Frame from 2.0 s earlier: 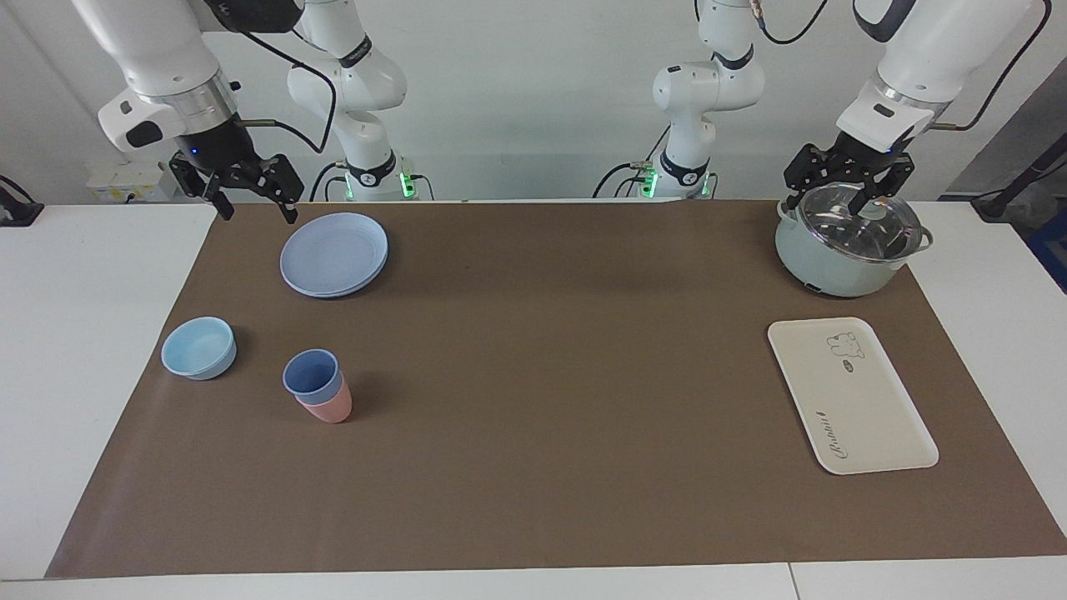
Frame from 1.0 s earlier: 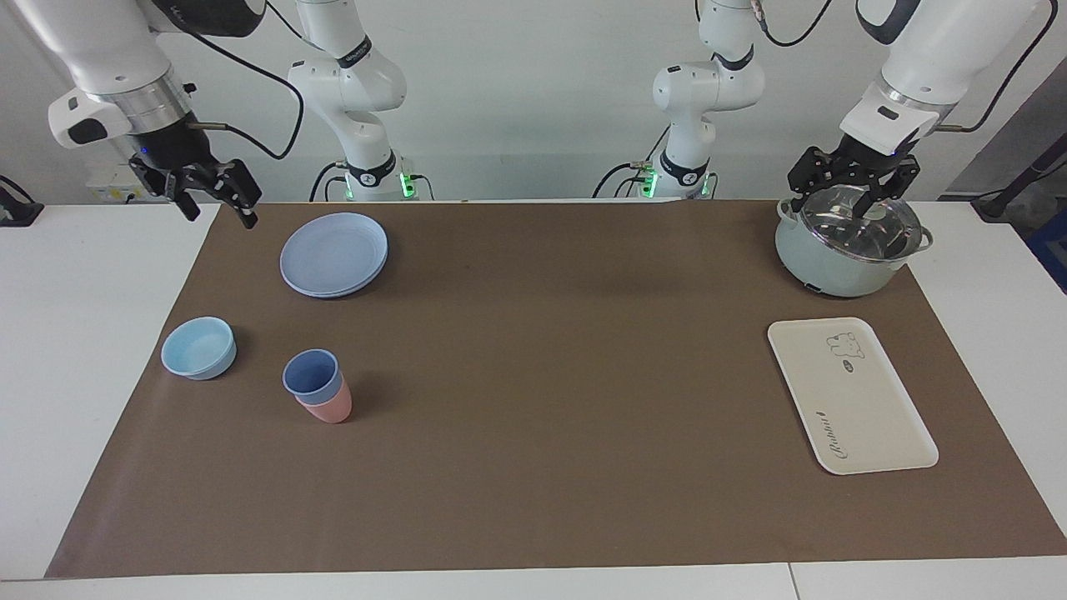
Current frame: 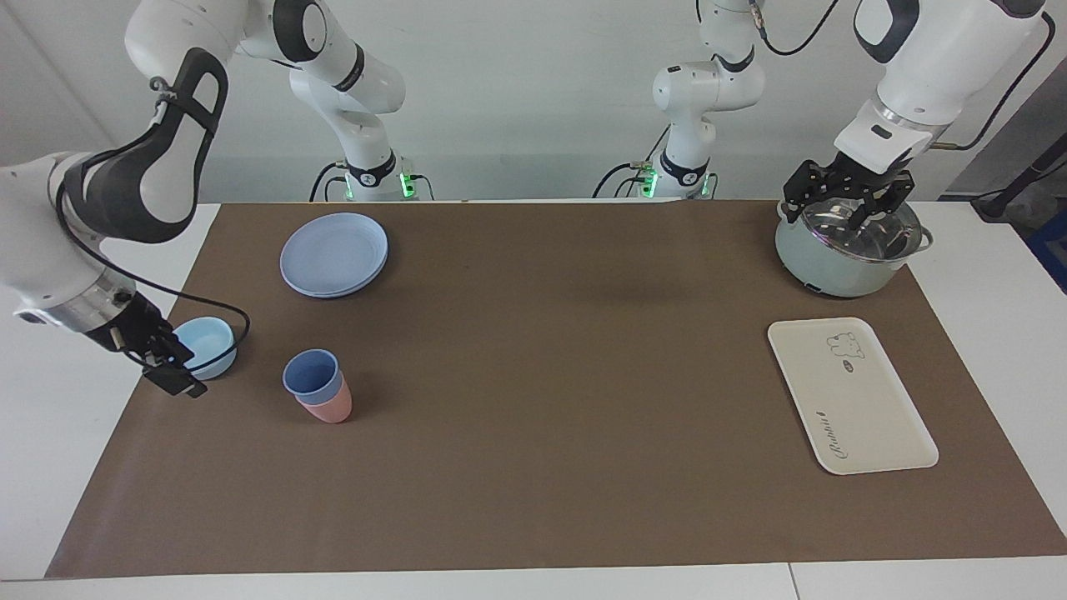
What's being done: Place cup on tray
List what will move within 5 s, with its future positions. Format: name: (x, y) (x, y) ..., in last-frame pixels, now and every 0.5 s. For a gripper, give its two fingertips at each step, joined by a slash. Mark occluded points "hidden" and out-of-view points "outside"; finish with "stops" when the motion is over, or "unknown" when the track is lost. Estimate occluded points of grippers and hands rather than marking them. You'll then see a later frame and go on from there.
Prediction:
blue cup: (317, 382) (317, 382) (317, 382) (317, 382) (318, 380) (344, 365) (406, 338) (518, 318) (580, 294) (582, 281) (587, 275)
pink cup: (323, 395) (323, 395) (323, 395) (323, 395) (326, 394) (352, 382) (411, 356) (514, 336) (573, 312) (574, 302) (575, 298)
robot's left gripper: (794, 219)/(852, 225) (787, 220)/(844, 226) (786, 219)/(844, 225) (786, 219)/(843, 225) (787, 219)/(844, 225) (787, 220)/(844, 226) (786, 223)/(844, 229) (709, 250)/(760, 246) (609, 265)/(654, 262) (598, 288)/(623, 285) (604, 280)/(607, 279)
robot's right gripper: (188, 361)/(200, 393) (245, 401)/(237, 441) (281, 401)/(271, 443) (308, 388)/(302, 430) (326, 381)/(321, 423) (355, 377)/(357, 408) (415, 350)/(423, 383) (511, 334)/(516, 369) (560, 310)/(569, 344) (563, 300)/(572, 333) (566, 298)/(576, 330)

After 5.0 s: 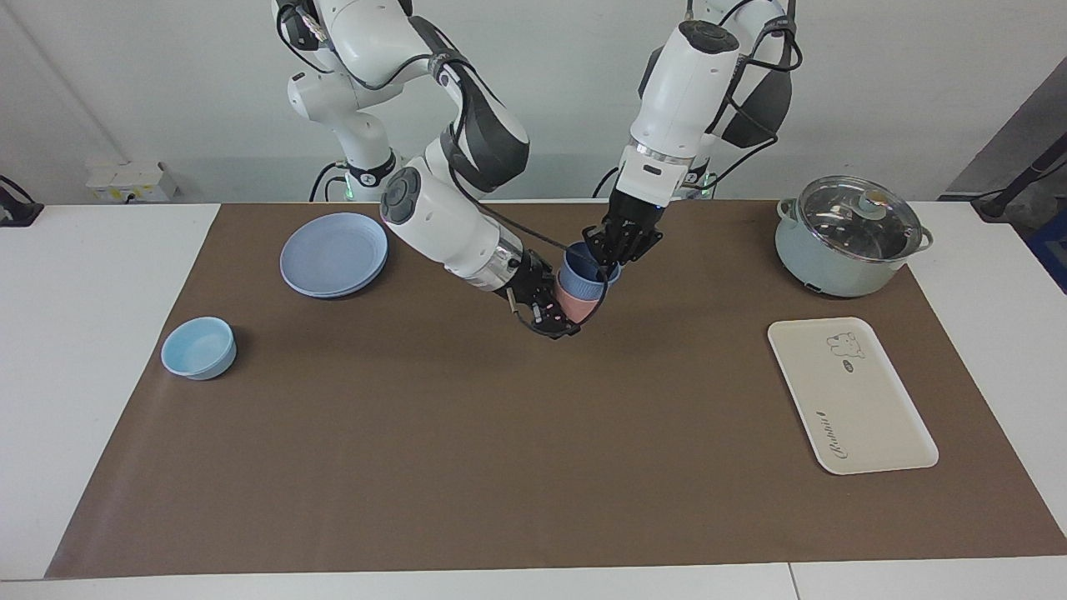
blue cup: (585, 277) (606, 260) (660, 256) (784, 270) (856, 326) (839, 340) (835, 352) stops
pink cup: (575, 298) (576, 297) (556, 311) (497, 339) (391, 362) (323, 363) (310, 365) stops
robot's left gripper: (603, 281)/(606, 280) (622, 259)/(625, 259) (651, 254)/(653, 254) (818, 262)/(820, 261) (876, 326)/(878, 325) (859, 341)/(861, 341) (852, 350)/(860, 349) (865, 311)/(916, 309) (821, 262)/(879, 266) (791, 205)/(853, 210) (806, 201)/(864, 204)
robot's right gripper: (566, 298)/(575, 331) (566, 299)/(575, 331) (547, 311)/(553, 345) (494, 339)/(489, 377) (405, 356)/(394, 395) (342, 359)/(331, 393) (331, 361)/(321, 394) (330, 365)/(320, 398) (330, 362)/(318, 400) (319, 364)/(307, 402) (292, 352)/(284, 388)

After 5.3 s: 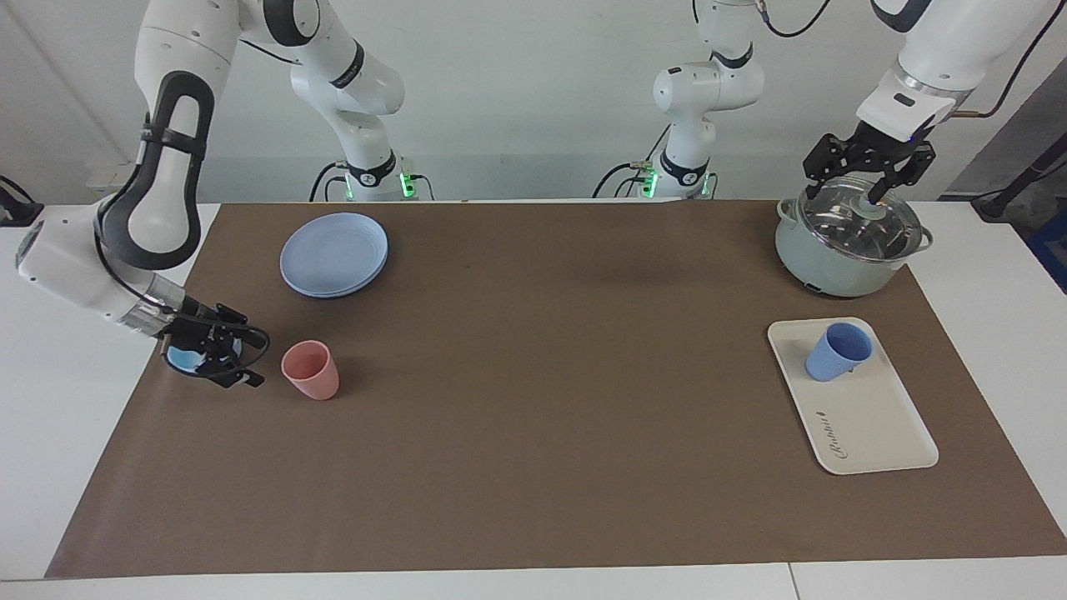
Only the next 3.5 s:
robot's left gripper: (814, 195)/(872, 199) (807, 191)/(864, 196) (802, 202)/(860, 207) (787, 210)/(845, 217) (786, 210)/(844, 216) (778, 212)/(835, 216) stops
robot's right gripper: (264, 347)/(261, 382) (256, 317)/(280, 344) (255, 260)/(305, 269) (225, 232)/(282, 241) (237, 236)/(296, 244) (245, 230)/(302, 237) (248, 226)/(306, 230) (250, 228)/(309, 232)

